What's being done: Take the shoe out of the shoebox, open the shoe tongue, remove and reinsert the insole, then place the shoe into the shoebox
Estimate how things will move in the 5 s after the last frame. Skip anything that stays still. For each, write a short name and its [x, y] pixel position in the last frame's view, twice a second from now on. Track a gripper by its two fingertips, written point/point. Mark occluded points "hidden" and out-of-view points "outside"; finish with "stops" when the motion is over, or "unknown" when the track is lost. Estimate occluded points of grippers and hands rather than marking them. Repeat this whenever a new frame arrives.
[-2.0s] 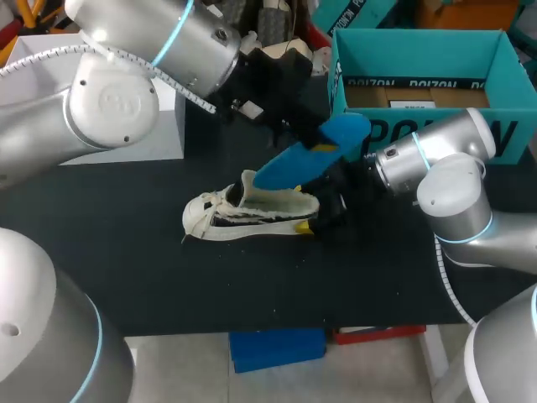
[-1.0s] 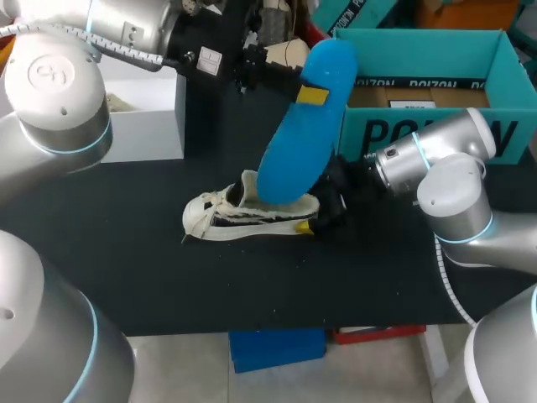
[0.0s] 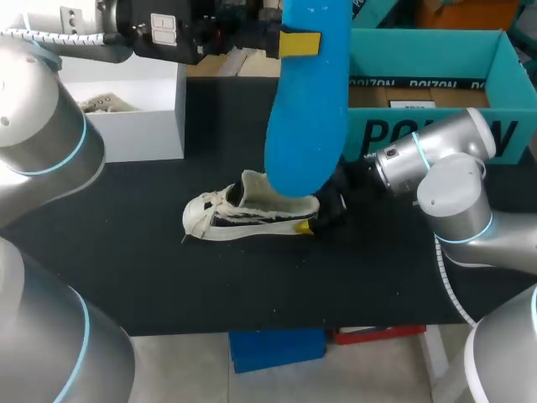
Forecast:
robot's right gripper: [293, 229]/[288, 203] [294, 234]/[290, 204] [301, 228]/[297, 198] [305, 223]/[300, 194] [300, 215]/[296, 184] [294, 216]/[289, 184] [290, 222]/[286, 190] [292, 217]/[286, 185] [301, 214]/[297, 180] [302, 214]/[295, 181] [301, 222]/[295, 190]

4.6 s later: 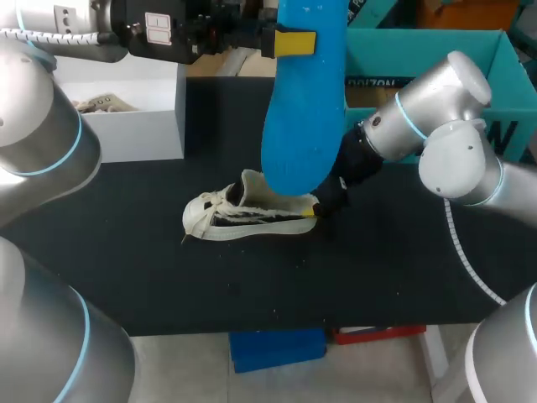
white canvas sneaker: [250, 210] [250, 210] [250, 210] [250, 210] [250, 210] [250, 210] [250, 210] [250, 210] [252, 206] [254, 203] [257, 198]
robot's right gripper: [302, 216]/[295, 183] [300, 225]/[295, 193] [300, 234]/[296, 202] [303, 236]/[299, 205] [308, 220]/[305, 188] [293, 201]/[288, 169] [272, 199]/[266, 169] [263, 207]/[258, 177] [260, 200]/[259, 192] [260, 197]/[259, 195] [273, 175]/[273, 173]

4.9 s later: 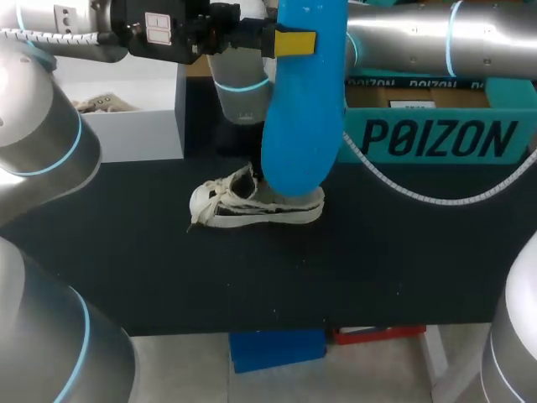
white canvas sneaker: [256, 200] [260, 190] [265, 180] [269, 170] [283, 182] [284, 188] [284, 192] stops
robot's right gripper: [266, 186]/[267, 184] [291, 154]/[292, 153] [293, 154]/[295, 153] [285, 170]/[286, 170] [288, 187]/[290, 187] [295, 197]/[296, 197] [291, 200]/[301, 199] [275, 161]/[315, 167] [287, 137]/[327, 149] [294, 135]/[329, 153] [302, 112]/[326, 140]

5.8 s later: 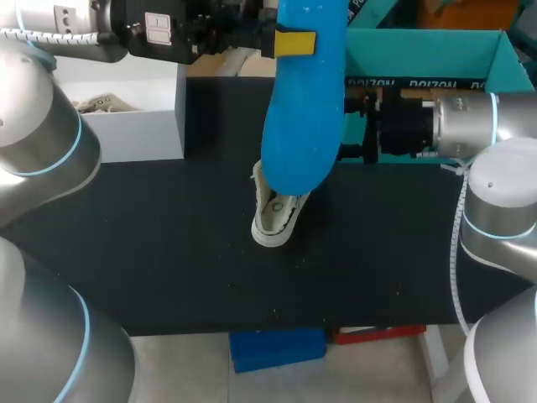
blue and white insole: [307, 86] [310, 103] [310, 121] [305, 144] [301, 166] [296, 181] [291, 192] [278, 201] [272, 200] [270, 203] [258, 177]
robot's left gripper: [316, 37]/[315, 39] [317, 50]/[315, 53] [317, 95]/[316, 99] [317, 113]/[316, 117] [313, 151]/[312, 156] [295, 199]/[294, 203] [293, 198]/[293, 203] [277, 220]/[277, 223] [277, 231]/[277, 232] [277, 238]/[277, 239] [265, 206]/[264, 208]

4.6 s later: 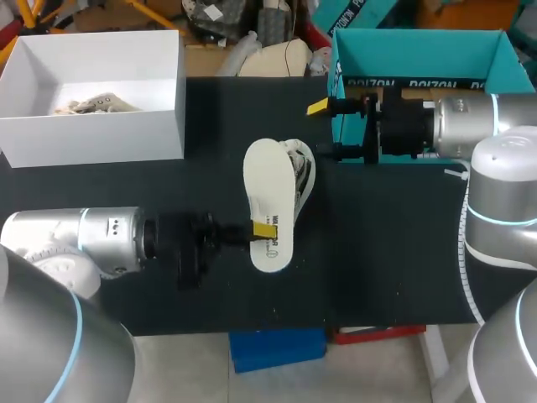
blue and white insole: [270, 203] [259, 173] [263, 154] stops
robot's left gripper: [275, 234]/[275, 236] [264, 198]/[264, 200] [269, 179]/[269, 181] [267, 181]/[267, 183] [267, 181]/[267, 183] [267, 181]/[267, 183] [267, 181]/[267, 182] [266, 181]/[267, 183] [256, 174]/[256, 180] [228, 162]/[215, 175] [236, 145]/[216, 160]
robot's right gripper: [307, 113]/[313, 147] [307, 113]/[313, 147] [307, 113]/[313, 147] [305, 116]/[311, 149] [282, 129]/[291, 158] [258, 138]/[266, 158] [252, 148]/[257, 159] [255, 156]/[256, 158] stops

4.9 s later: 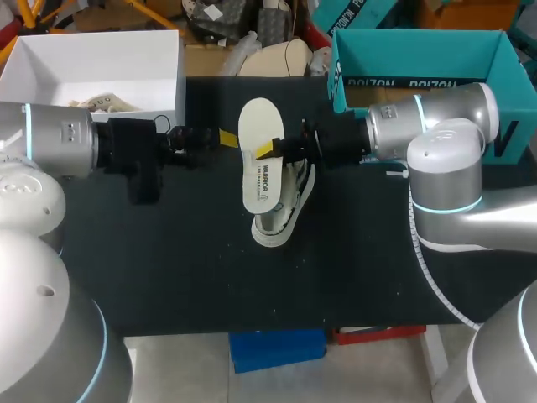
robot's left gripper: [235, 144]/[217, 159] [243, 148]/[222, 163] [256, 110]/[229, 130] [259, 106]/[226, 127] [268, 97]/[231, 114] [274, 108]/[233, 129] [276, 109]/[226, 125] [268, 138]/[215, 148] [271, 158]/[220, 165] [275, 157]/[225, 163] [272, 131]/[224, 138]

